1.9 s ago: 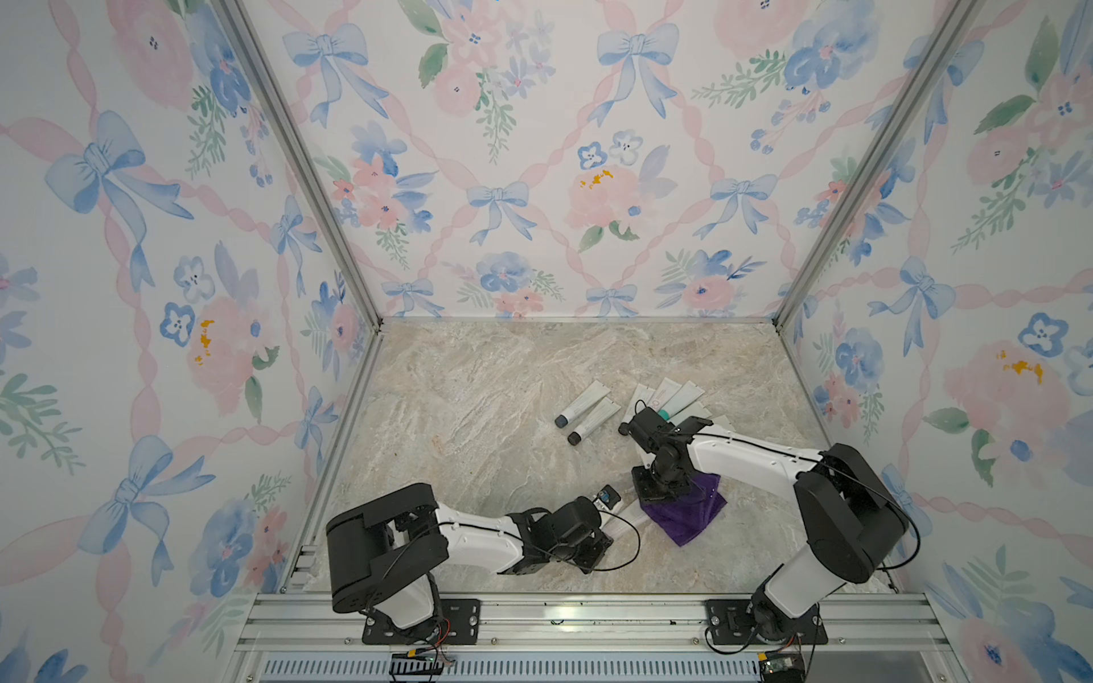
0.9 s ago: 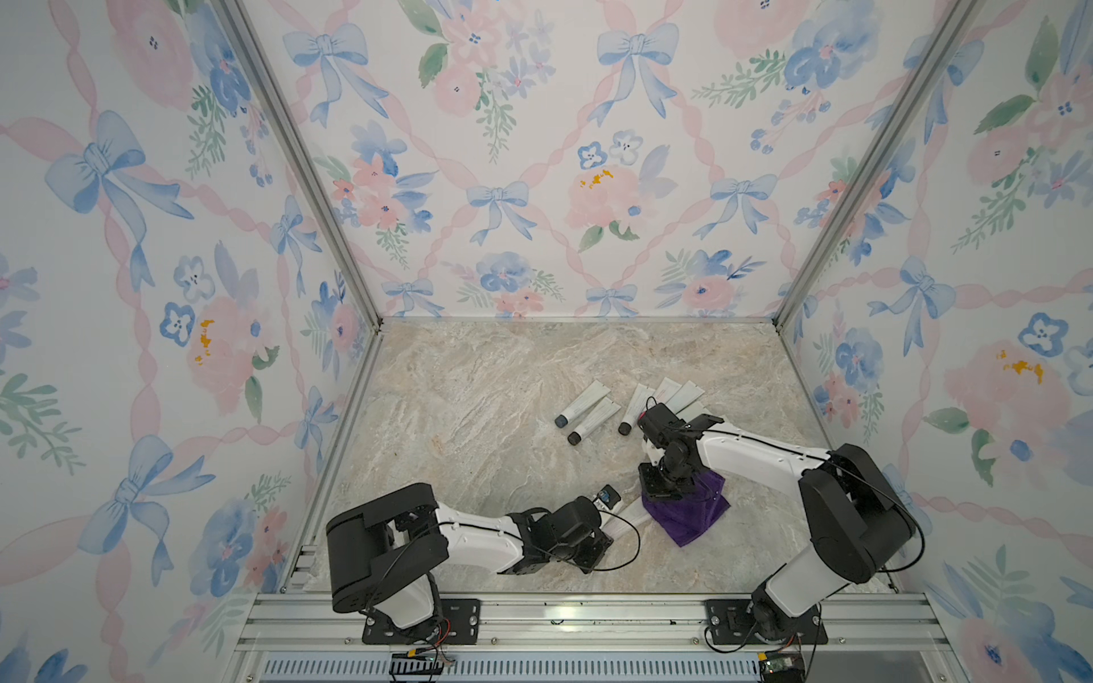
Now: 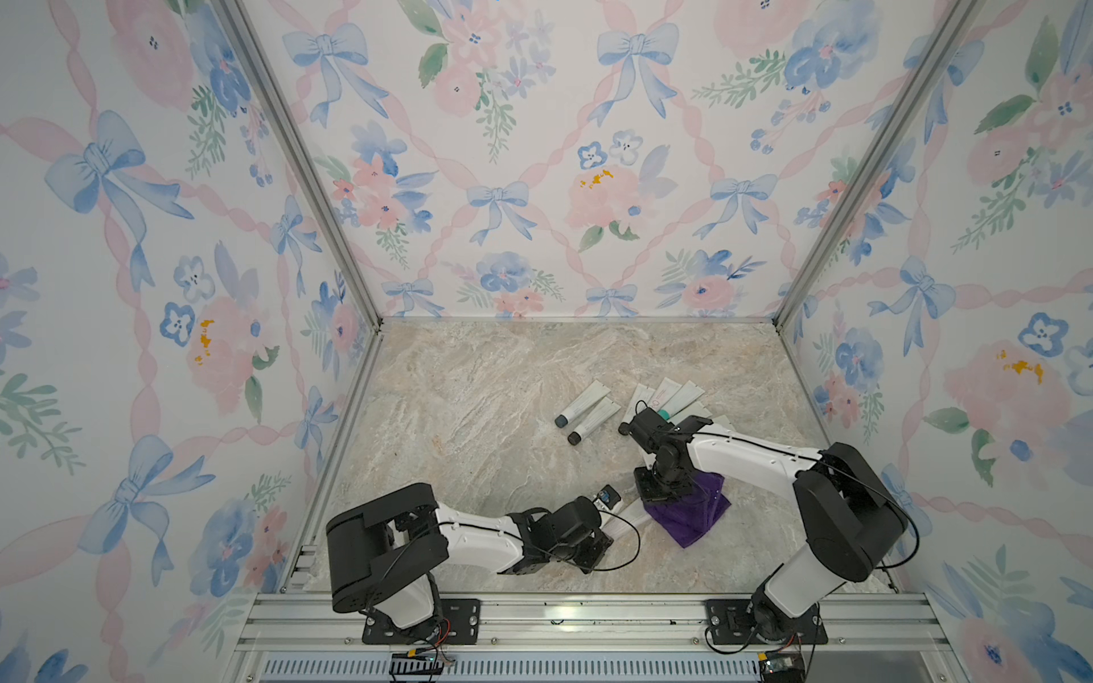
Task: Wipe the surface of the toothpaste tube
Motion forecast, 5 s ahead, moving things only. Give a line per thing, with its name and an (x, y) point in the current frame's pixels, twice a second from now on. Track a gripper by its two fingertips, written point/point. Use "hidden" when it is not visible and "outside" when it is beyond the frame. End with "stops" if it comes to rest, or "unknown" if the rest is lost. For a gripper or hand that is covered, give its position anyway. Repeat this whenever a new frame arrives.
purple cloth: (688, 505) (682, 505) (661, 512) (652, 514) (662, 518) (663, 528) (681, 512) (680, 510) (695, 512) (719, 511) (714, 506)
white toothpaste tube with pink cap: (628, 519) (628, 519) (628, 519) (627, 521) (627, 521) (627, 521) (627, 521) (627, 521) (622, 518) (591, 500) (545, 477)
robot's left gripper: (602, 533)/(610, 543) (602, 533)/(610, 543) (602, 533)/(610, 543) (601, 535)/(609, 545) (602, 535)/(610, 545) (602, 536)/(610, 545) (602, 535)/(610, 545) (602, 535)/(610, 545) (602, 534)/(610, 544) (572, 517)/(582, 524) (531, 505)/(544, 507)
robot's right gripper: (649, 501)/(656, 500) (644, 503)/(651, 502) (620, 508)/(627, 508) (615, 512)/(621, 513) (639, 511)/(647, 510) (626, 523)/(633, 523) (648, 503)/(656, 503) (639, 508)/(646, 507) (644, 505)/(651, 505) (681, 498)/(689, 499) (677, 493)/(684, 494)

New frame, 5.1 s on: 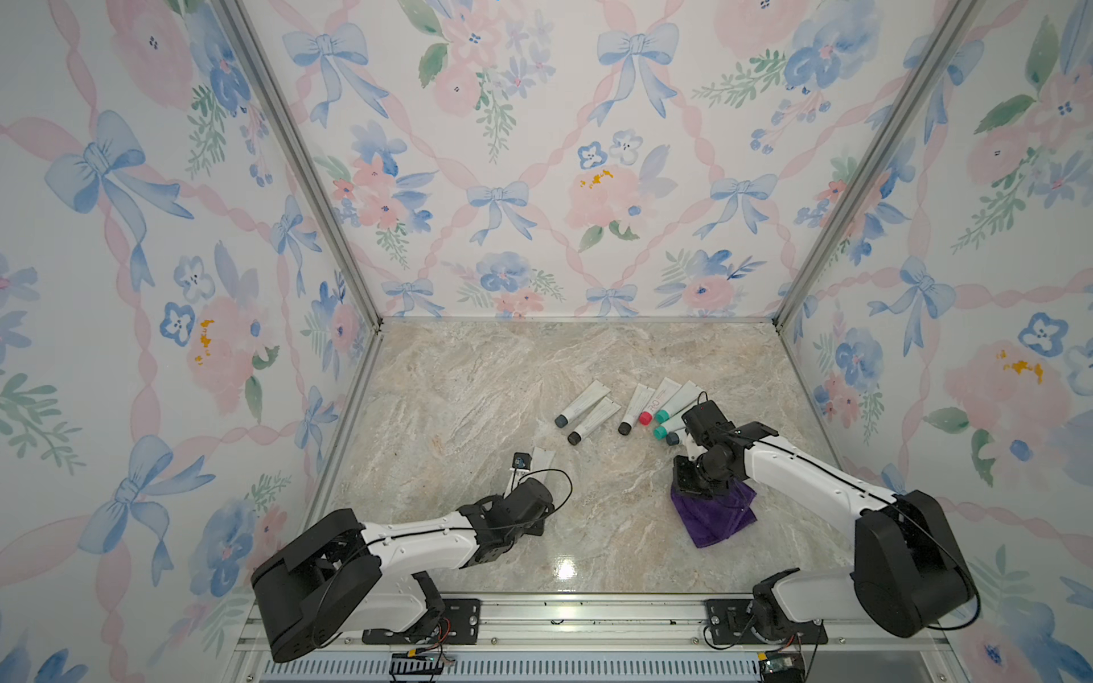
purple cloth: (712, 505) (700, 509) (693, 511) (690, 509) (671, 504) (652, 499) stops
white toothpaste tube with pink cap: (536, 473) (541, 437) (550, 413) stops
robot's left gripper: (525, 501)/(538, 502) (522, 454)/(534, 455) (542, 428)/(554, 430) (548, 419)/(572, 425) (542, 431)/(576, 438) (548, 488)/(580, 498) (538, 480)/(575, 491) (490, 403)/(537, 404) (432, 424)/(480, 424) (419, 429)/(464, 425) (418, 414)/(461, 409)
robot's right gripper: (675, 491)/(683, 492) (663, 497)/(671, 498) (655, 501)/(662, 502) (654, 503)/(661, 503) (639, 493)/(646, 493) (596, 492)/(634, 492) (600, 473)/(642, 470) (651, 445)/(696, 436) (725, 417)/(773, 428) (738, 422)/(783, 437) (713, 403)/(755, 409)

